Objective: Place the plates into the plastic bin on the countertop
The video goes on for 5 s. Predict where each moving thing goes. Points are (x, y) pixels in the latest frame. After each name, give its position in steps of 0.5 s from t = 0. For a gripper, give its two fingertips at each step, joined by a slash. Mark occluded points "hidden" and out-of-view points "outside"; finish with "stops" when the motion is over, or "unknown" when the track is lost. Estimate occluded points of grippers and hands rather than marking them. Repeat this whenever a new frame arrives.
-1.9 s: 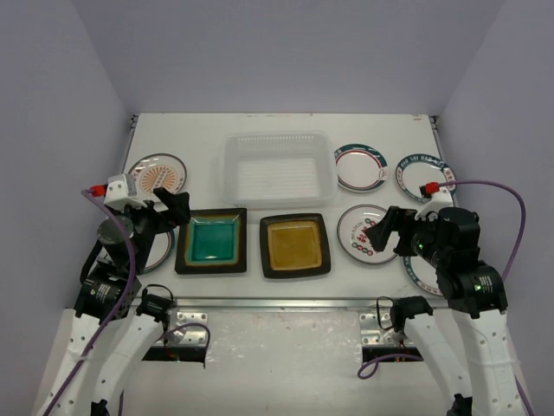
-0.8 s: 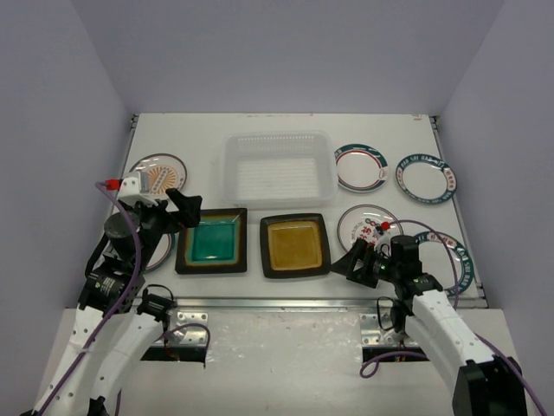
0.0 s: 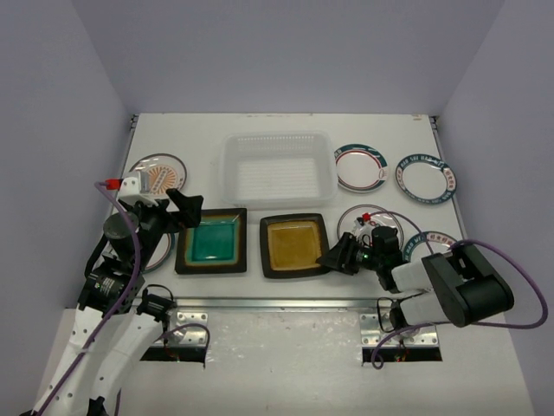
yellow square plate: (294, 245) (294, 245) (297, 252) (298, 250) (292, 232) (288, 228) (289, 218) (285, 160) (290, 156) (290, 171) (287, 176)
robot's left gripper: (169, 199)/(200, 197) (170, 199)/(201, 198) (198, 207)/(224, 209) (227, 240)/(244, 237) (250, 242)/(262, 236) (260, 229)/(265, 226) (267, 212)/(268, 211) (254, 161)/(256, 160) (273, 148)/(275, 148) (274, 161)/(278, 160) (253, 149)/(277, 145)
robot's right gripper: (317, 260)/(324, 264) (318, 259)/(318, 259) (329, 262)/(329, 262) (331, 254)/(331, 254) (328, 237)/(328, 237) (325, 227)/(325, 227) (325, 222)/(328, 225) (331, 223)/(347, 233) (347, 232)/(369, 235) (347, 242)/(370, 243) (345, 245)/(367, 247)

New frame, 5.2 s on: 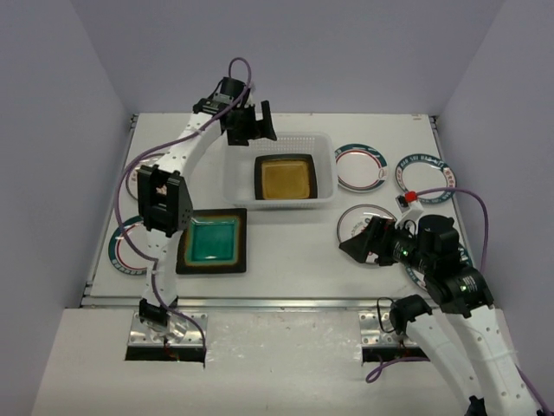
green square plate: (212, 241) (212, 241) (212, 241) (212, 241) (221, 245) (246, 256) (266, 258) (274, 243) (268, 240) (273, 232) (281, 176)
robot's left gripper: (249, 143)/(274, 139) (155, 161)/(189, 158) (148, 208)/(181, 200) (152, 206)/(185, 199) (154, 206)/(187, 199) (154, 207)/(187, 200) (192, 222)/(218, 215) (229, 243)/(246, 236) (245, 235)/(246, 235) (251, 221)/(251, 221) (257, 159)/(257, 159)
robot's right gripper: (342, 245)/(364, 246) (297, 251)/(315, 253) (251, 257)/(269, 261) (234, 250)/(241, 253) (245, 256)/(245, 256) (275, 275)/(275, 275) (293, 275)/(293, 275) (299, 257)/(299, 257) (294, 256)/(294, 256) (297, 232)/(308, 238) (320, 228)/(335, 234)

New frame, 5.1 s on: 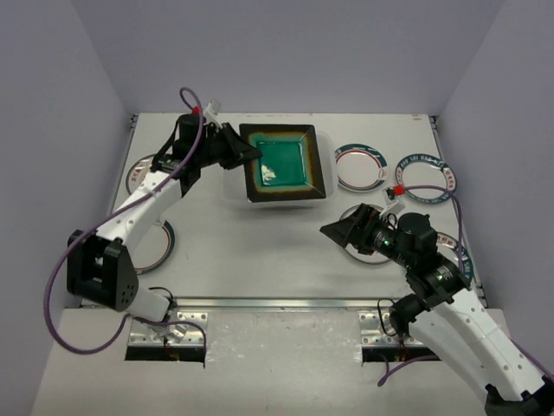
green square plate: (282, 163) (283, 165) (283, 174) stops
robot's left gripper: (257, 153)/(258, 152) (262, 159)/(263, 158) (259, 164)/(270, 158) (252, 168)/(274, 163) (248, 163)/(274, 159) (193, 147)/(225, 139) (135, 199)/(167, 184) (112, 206)/(143, 188) (112, 217)/(141, 199) stops
robot's right gripper: (323, 229)/(339, 234) (345, 243)/(364, 245) (344, 249)/(364, 252) (343, 249)/(363, 252) (342, 250)/(363, 252) (330, 246)/(352, 247) (273, 270)/(292, 268) (182, 265)/(205, 261) (162, 248)/(187, 249) (162, 248)/(170, 249) (174, 253)/(174, 253)

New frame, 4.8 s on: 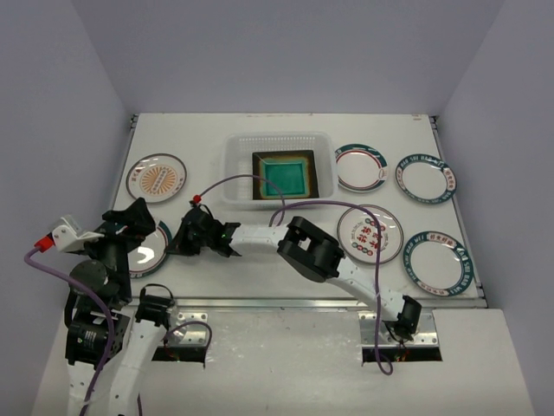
round plate with teal and red rim: (139, 247) (155, 242) (177, 222) (231, 190) (305, 169) (292, 174) (286, 176) stops
robot's left gripper: (112, 217)/(141, 199) (113, 217)/(142, 199) (105, 222)/(133, 203) (110, 219)/(138, 201) (121, 214)/(150, 198) (125, 212)/(155, 197) (154, 207)/(184, 194) (142, 207)/(153, 180) (152, 217)/(158, 192) (147, 206)/(150, 194) (148, 198)/(148, 197)
robot's right gripper: (167, 250)/(167, 250) (191, 254)/(191, 254) (197, 230)/(197, 230) (267, 173)/(267, 173) (325, 178)/(325, 178) (305, 169)/(318, 180) (306, 168)/(330, 179) (319, 200)/(335, 205) (324, 246)/(329, 243) (337, 253)/(347, 244) (342, 247)/(356, 239)

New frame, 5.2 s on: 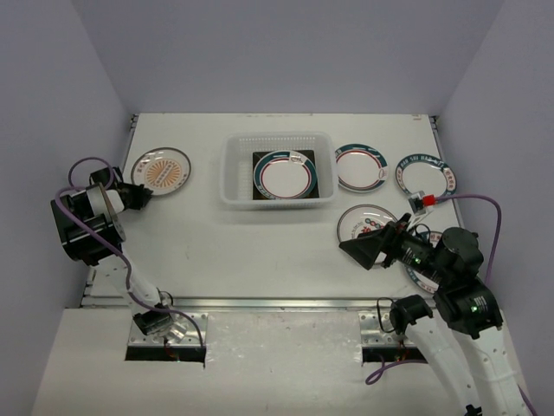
round plate with orange sunburst: (161, 172) (211, 164) (261, 156) (280, 160) (282, 168) (283, 173) stops
robot's left gripper: (150, 195)/(150, 195) (142, 174)/(142, 173) (232, 153)/(232, 153) (255, 163)/(255, 163) (257, 171)/(268, 165) (244, 149)/(273, 142) (281, 220)/(308, 223) (317, 254)/(339, 253) (332, 234)/(347, 229) (343, 225)/(348, 224) (343, 228)/(343, 228)
robot's right gripper: (342, 243)/(357, 235) (343, 241)/(359, 235) (348, 240)/(367, 236) (355, 243)/(376, 238) (355, 242)/(377, 237) (355, 242)/(377, 237) (356, 246)/(378, 240) (364, 261)/(388, 255) (363, 263)/(387, 259) stops

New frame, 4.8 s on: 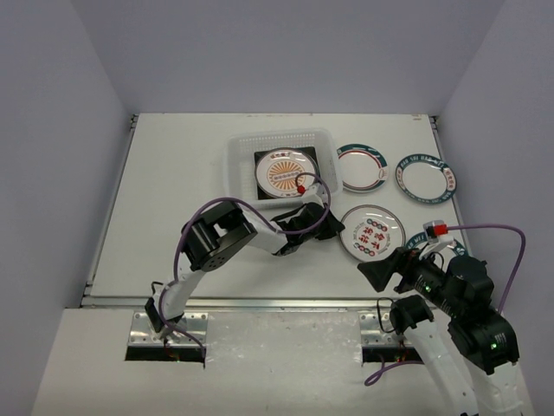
round plate with red characters: (372, 234) (352, 253) (344, 247) (306, 175) (284, 159) (283, 171) (287, 173) stops
robot's left gripper: (344, 226)/(344, 226) (328, 241)/(328, 241) (315, 232)/(315, 232) (277, 177)/(277, 177) (256, 148)/(256, 148) (251, 163)/(270, 154) (251, 176)/(276, 168) (229, 163)/(258, 161) (205, 212)/(235, 216) (198, 210)/(228, 214) (196, 209)/(227, 213)
robot's right gripper: (361, 264)/(384, 260) (360, 265)/(383, 260) (360, 265)/(383, 260) (360, 264)/(382, 259) (361, 266)/(383, 261) (363, 267)/(385, 262) (354, 266)/(377, 264) (341, 240)/(362, 252) (362, 205)/(372, 229) (356, 179)/(357, 195) (356, 187)/(356, 189)

